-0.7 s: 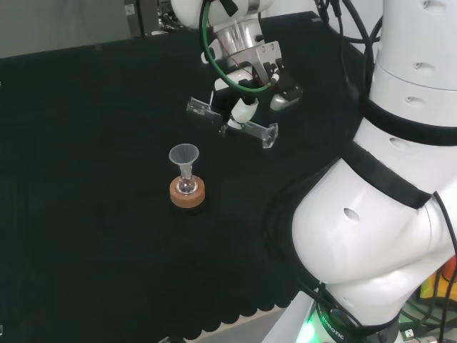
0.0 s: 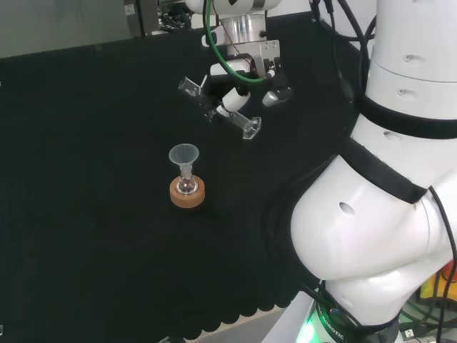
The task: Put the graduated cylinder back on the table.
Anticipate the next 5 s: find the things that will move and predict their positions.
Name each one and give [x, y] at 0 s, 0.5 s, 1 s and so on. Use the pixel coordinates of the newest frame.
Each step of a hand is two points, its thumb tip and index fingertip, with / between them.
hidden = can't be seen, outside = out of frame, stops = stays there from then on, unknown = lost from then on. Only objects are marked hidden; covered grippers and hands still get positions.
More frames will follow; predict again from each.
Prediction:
clear graduated cylinder: [222, 109] [207, 107] [191, 105] [178, 103] [172, 103] [172, 104] [176, 105] [182, 105] [186, 105] stops
robot hand: [211, 116]/[201, 94] [196, 114]/[188, 91] [182, 111]/[174, 89] [170, 109]/[163, 88] [164, 110]/[158, 89] [165, 110]/[159, 89] [169, 111]/[163, 90] [175, 111]/[171, 91] [179, 113]/[177, 92] [182, 110]/[177, 88] [185, 106]/[175, 82]

